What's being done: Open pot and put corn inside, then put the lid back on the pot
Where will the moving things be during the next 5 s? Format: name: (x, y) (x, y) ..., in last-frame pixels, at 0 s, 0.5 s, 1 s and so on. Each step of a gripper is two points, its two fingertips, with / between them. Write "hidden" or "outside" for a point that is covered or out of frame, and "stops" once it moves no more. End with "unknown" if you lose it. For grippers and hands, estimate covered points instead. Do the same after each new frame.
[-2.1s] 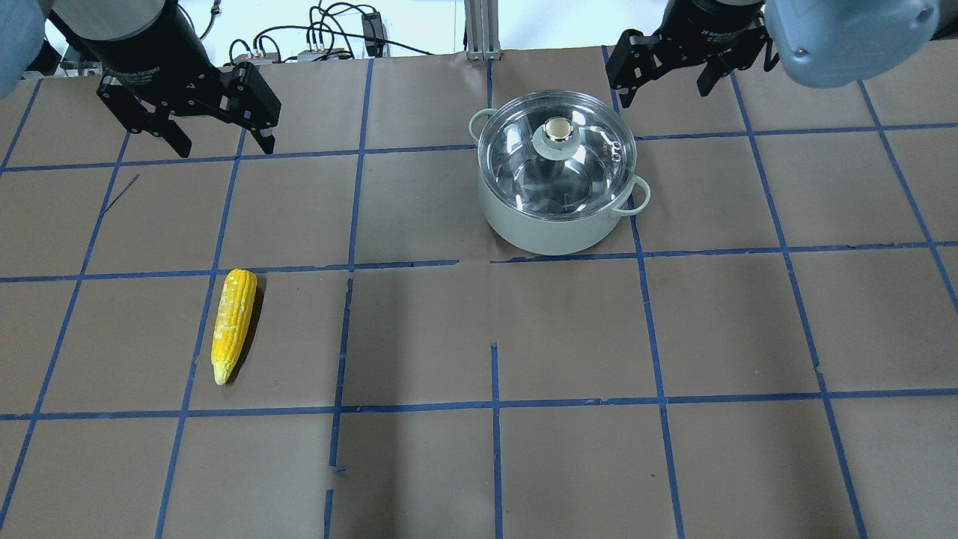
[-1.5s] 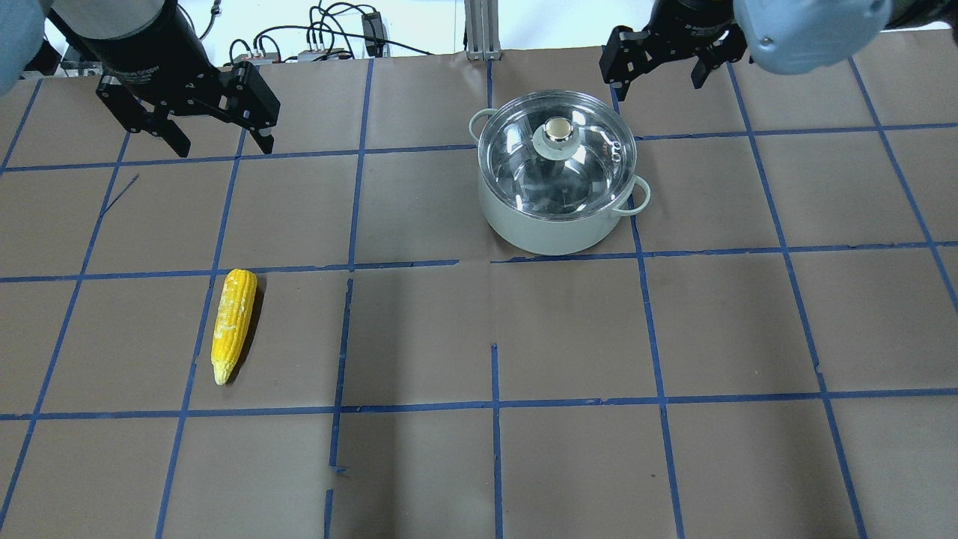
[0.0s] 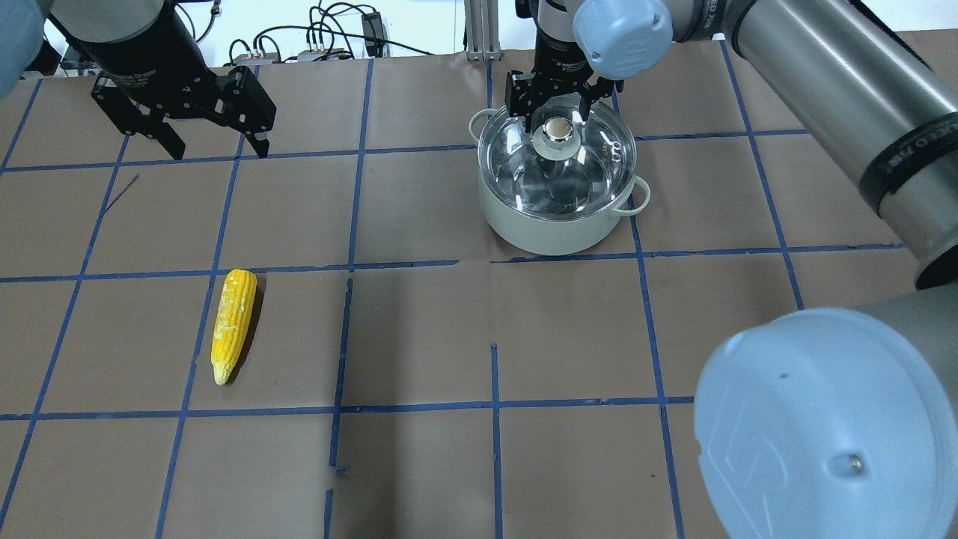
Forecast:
glass pot lid: (557, 153) (565, 143) (573, 132) (651, 129) (731, 163) (738, 173) (720, 175) (696, 178) stops
yellow corn cob: (233, 325) (233, 325) (233, 325) (233, 325) (233, 325) (233, 325) (232, 326) (231, 326) (227, 314) (276, 261) (372, 193)
robot's left gripper: (185, 153)/(262, 151) (185, 154)/(262, 152) (185, 155)/(262, 153) (185, 160)/(263, 158) (185, 204)/(254, 207) (187, 246)/(242, 252) (205, 280)/(255, 286) (221, 303)/(258, 307) (227, 294)/(244, 295) (274, 232)/(290, 232) (362, 167)/(379, 165)
robot's right gripper: (528, 129)/(581, 119) (538, 136)/(575, 129) (550, 119)/(582, 113) (625, 91)/(662, 85) (720, 134)/(761, 129) (726, 148)/(768, 143) (687, 157)/(727, 152) stops

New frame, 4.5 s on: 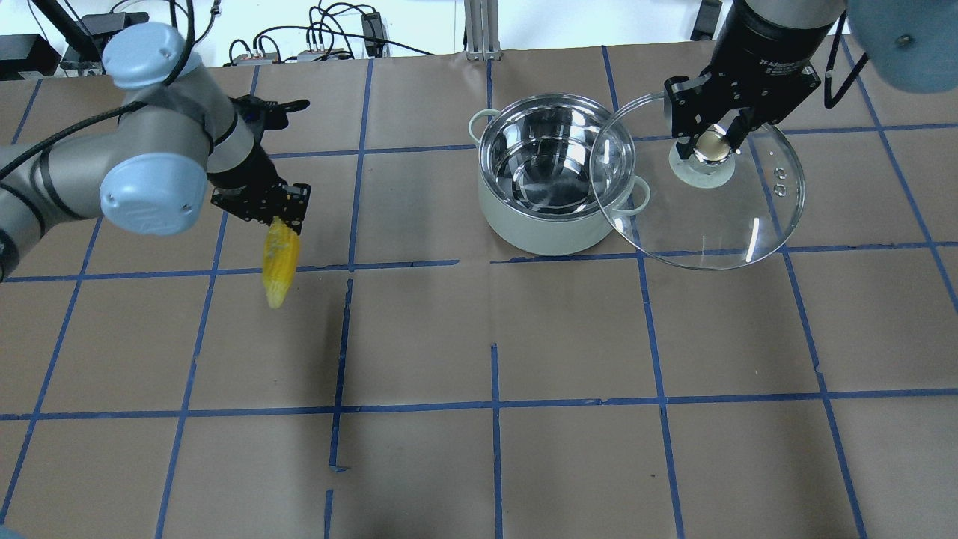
glass pot lid: (698, 180) (696, 178) (698, 181) (699, 178) (698, 181) (691, 170) (620, 148) (591, 141) (566, 135) (560, 142) (555, 148)
yellow corn cob: (280, 258) (379, 188) (481, 150) (530, 153) (546, 167) (567, 171) stops
robot's left gripper: (280, 227)/(295, 227) (369, 163)/(386, 161) (469, 124)/(486, 121) (517, 126)/(534, 123) (507, 134)/(551, 128) (465, 111)/(522, 107) (345, 122)/(405, 121) (245, 140)/(315, 139) (220, 136)/(296, 132) (198, 150)/(276, 148) (183, 148)/(262, 148)
robot's right gripper: (682, 155)/(723, 150) (681, 153)/(722, 149) (683, 155)/(723, 150) (683, 154)/(724, 149) (683, 156)/(723, 151) (677, 144)/(718, 141) (606, 125)/(642, 120) (569, 105)/(602, 100) (550, 116)/(581, 109) (538, 126)/(568, 120) (535, 132)/(565, 125)

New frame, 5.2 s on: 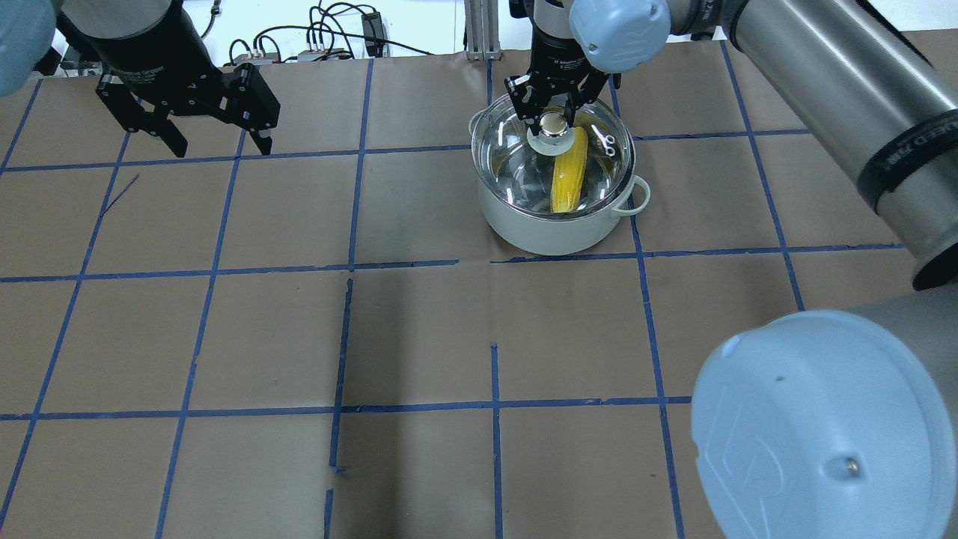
robot's right gripper: (536, 132)/(566, 126) (538, 133)/(568, 127) (540, 133)/(570, 126) (543, 134)/(573, 128) (539, 133)/(581, 123) (533, 127)/(588, 115) (543, 105)/(598, 93) (546, 109)/(599, 98) (554, 113)/(607, 101) (554, 102)/(609, 89) (568, 80)/(627, 68)

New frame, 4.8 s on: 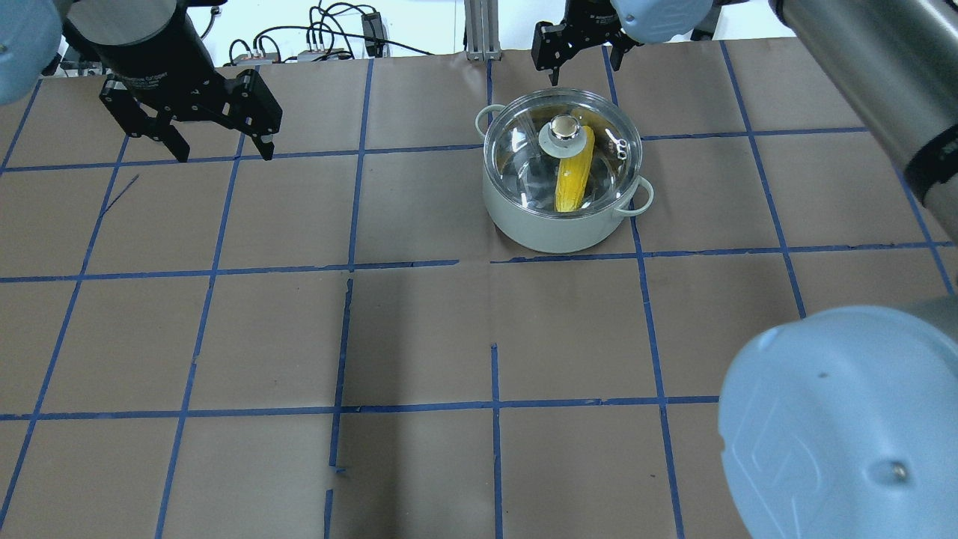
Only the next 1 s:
robot's right gripper: (556, 81)/(613, 68) (612, 92)/(681, 81) (650, 137)/(725, 128)

